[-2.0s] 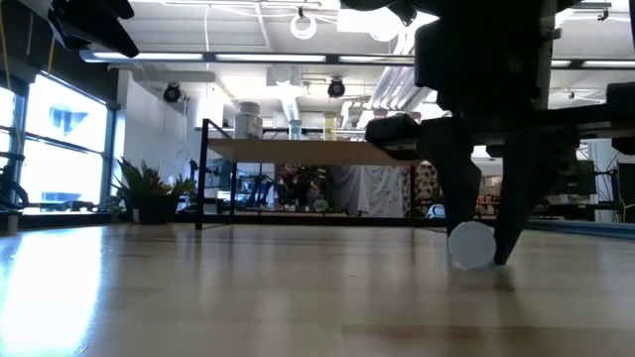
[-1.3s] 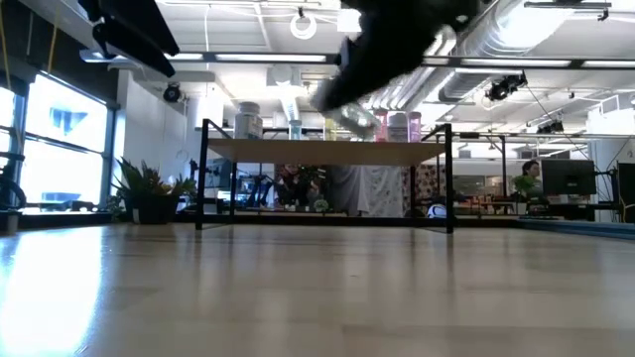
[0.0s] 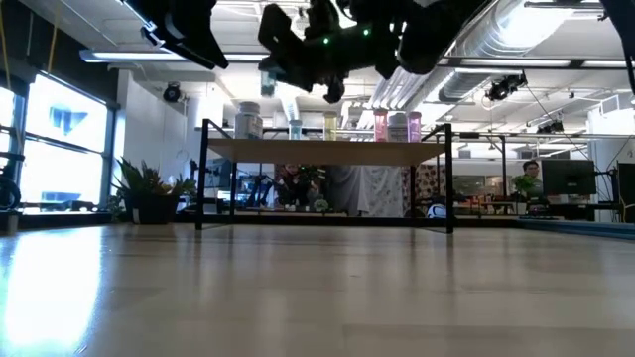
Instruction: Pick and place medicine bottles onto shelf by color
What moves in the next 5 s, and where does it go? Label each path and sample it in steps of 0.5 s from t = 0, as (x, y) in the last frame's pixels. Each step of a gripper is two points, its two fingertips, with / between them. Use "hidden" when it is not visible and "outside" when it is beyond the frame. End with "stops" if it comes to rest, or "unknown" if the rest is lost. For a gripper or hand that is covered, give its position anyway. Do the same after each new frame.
green pill bottle with white cap: (268, 79) (272, 104) (275, 123) stops
robot's left gripper: (216, 67)/(228, 67) (217, 67)/(228, 67) (217, 67)/(228, 67) (217, 67)/(228, 67) (217, 68)/(228, 68) (217, 69)/(227, 69) (196, 90)/(203, 81) (120, 66)/(114, 32) outside outside outside
robot's right gripper: (262, 66)/(268, 71) (261, 102)/(268, 106) (267, 116)/(273, 118) (266, 118)/(277, 122) (264, 109)/(277, 115) (266, 89)/(279, 96) (267, 51)/(280, 58) (262, 37)/(275, 46) (254, 14)/(267, 26) (253, 7)/(265, 21) (253, 7)/(265, 21)

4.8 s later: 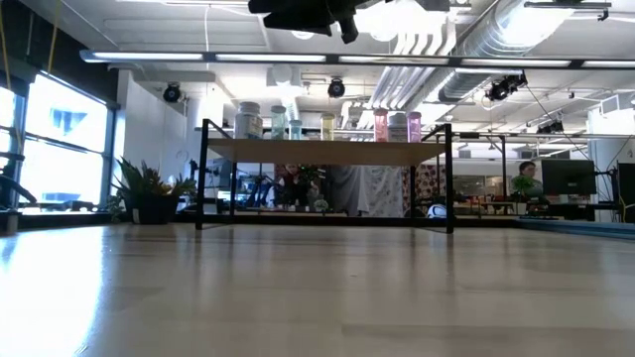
small yellow pill bottle: hidden hidden hidden hidden hidden hidden (210, 6) (238, 10) (278, 5) (290, 2) (291, 0)
robot's left gripper: outside outside outside outside outside outside outside (258, 19)/(255, 5) (293, 7)/outside (301, 7)/outside outside
robot's right gripper: (253, 7)/(265, 21) (253, 8)/(265, 21) (253, 8)/(265, 21) (253, 10)/(266, 23) (247, 1)/(257, 17) outside outside outside outside outside outside

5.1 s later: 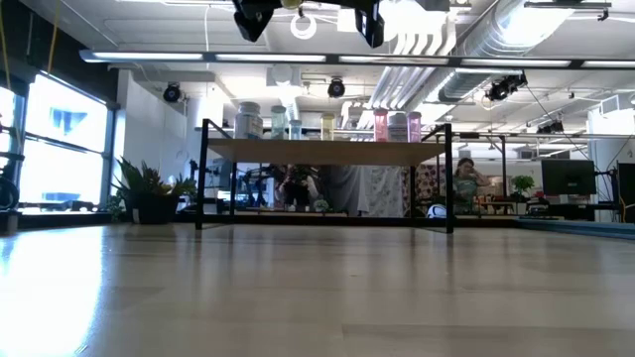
small yellow pill bottle: (291, 0) (292, 7) (294, 13) (295, 19) (297, 19) (299, 19) (300, 19) (303, 27) (322, 37) (337, 54) (338, 86)
robot's left gripper: outside (308, 4)/outside (307, 21)/(306, 11) (306, 32)/(307, 24) (303, 44)/(305, 38) (310, 30)/(311, 22) (310, 29)/(311, 21) (307, 39)/(311, 25) (298, 53)/(307, 41) (295, 55)/(305, 45) (292, 59)/(302, 50)
robot's right gripper: outside outside outside outside outside/(297, 17) outside/(296, 11) outside/(295, 7) (296, 9)/(300, 19) (316, 36)/(320, 43) (335, 26)/(340, 29) (326, 79)/(330, 83)

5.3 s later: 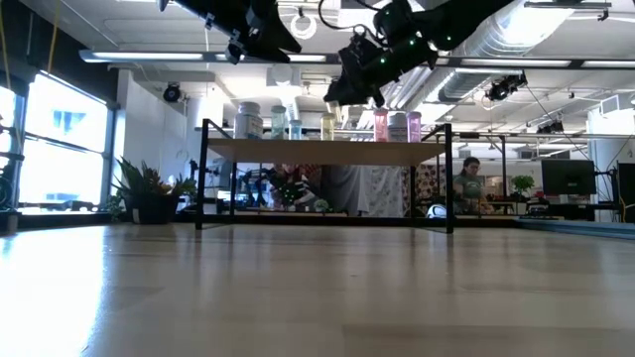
small yellow pill bottle: (334, 107) (323, 122) (317, 129) (316, 134) stops
robot's left gripper: (291, 60)/(301, 51) (291, 61)/(301, 51) (291, 61)/(301, 52) (290, 61)/(301, 52) (290, 61)/(301, 52) (290, 61)/(301, 52) (282, 41)/(290, 30) (241, 41)/(244, 23) (210, 55)/(203, 33) (195, 98)/(187, 78) (191, 124)/(185, 107)
robot's right gripper: (325, 99)/(329, 103) (316, 111)/(320, 115) (308, 118)/(313, 122) (309, 126)/(314, 130) (310, 128)/(317, 132) (309, 127)/(318, 132) (316, 94)/(324, 100) (316, 35)/(322, 46) outside outside (455, 9)/(457, 24)

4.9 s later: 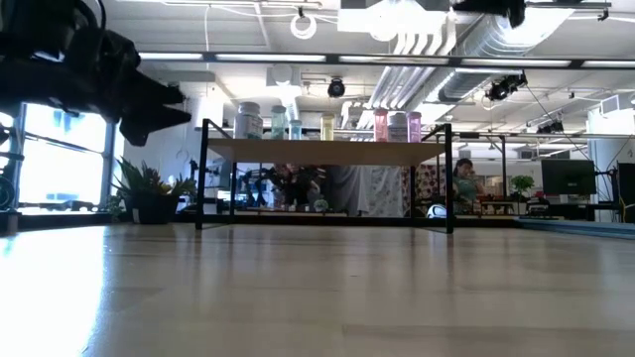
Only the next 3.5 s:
robot's right gripper: outside/(450, 6) (480, 62)/(479, 78) (489, 103)/(487, 119) (488, 117)/(486, 129) stops

